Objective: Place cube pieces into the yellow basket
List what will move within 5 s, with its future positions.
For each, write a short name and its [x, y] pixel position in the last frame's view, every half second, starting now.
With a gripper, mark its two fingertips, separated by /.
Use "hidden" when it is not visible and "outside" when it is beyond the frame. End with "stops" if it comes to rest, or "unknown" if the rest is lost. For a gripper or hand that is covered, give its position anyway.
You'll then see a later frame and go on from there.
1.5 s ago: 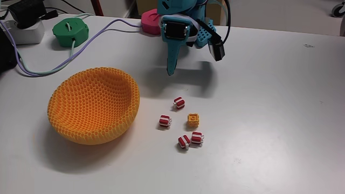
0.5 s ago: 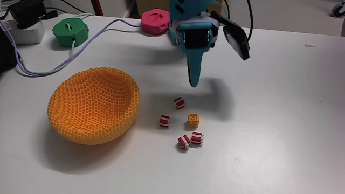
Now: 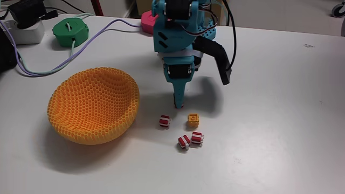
red and white striped cube: [179, 102] [153, 108] [127, 113] [100, 118] [100, 117] [100, 116] [100, 114] stops
red and white striped cube: [165, 121] [165, 121] [165, 121] [165, 121] [165, 121] [165, 121] [165, 121] [139, 117] [113, 113] [92, 109] [92, 109]
teal robot gripper: [179, 107]/[180, 100] [152, 105]/[156, 96] [126, 102]/[133, 91] [99, 100]/[109, 87] [120, 109]/[128, 98] [142, 119]/[147, 108] [163, 128]/[166, 119] [171, 117]/[174, 107] [180, 106]/[181, 95] [188, 101]/[188, 89] [191, 120]/[191, 109]

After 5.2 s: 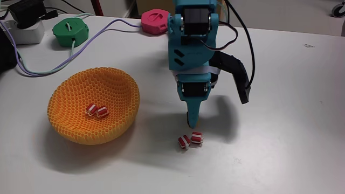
yellow cube: [193, 120] [159, 111] [125, 103] [101, 108] [98, 117] [99, 117] [99, 117] [99, 117] [99, 117] [97, 117] [95, 117]
red and white striped cube: [197, 138] [197, 138] [197, 138] [197, 138] [197, 138] [197, 138] [181, 127] [155, 108] [129, 90] [115, 86] [111, 93]
teal robot gripper: [192, 128]/[192, 117] [154, 116]/[158, 105] [115, 104]/[123, 93] [111, 98]/[120, 84] [179, 117]/[182, 103] [203, 139]/[203, 127] [180, 134]/[182, 124] [152, 114]/[155, 106] [125, 95]/[129, 87] [126, 97]/[132, 89] [145, 114]/[155, 104]

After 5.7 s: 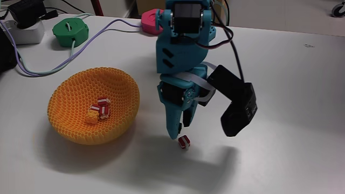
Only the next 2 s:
red and white striped cube: [184, 142] [188, 140] [180, 129] [145, 116] [107, 117]
teal robot gripper: [173, 138]/[187, 126] [179, 142]/[189, 132] [172, 134]/[180, 126] [131, 109]/[143, 101] [84, 88]/[103, 79]

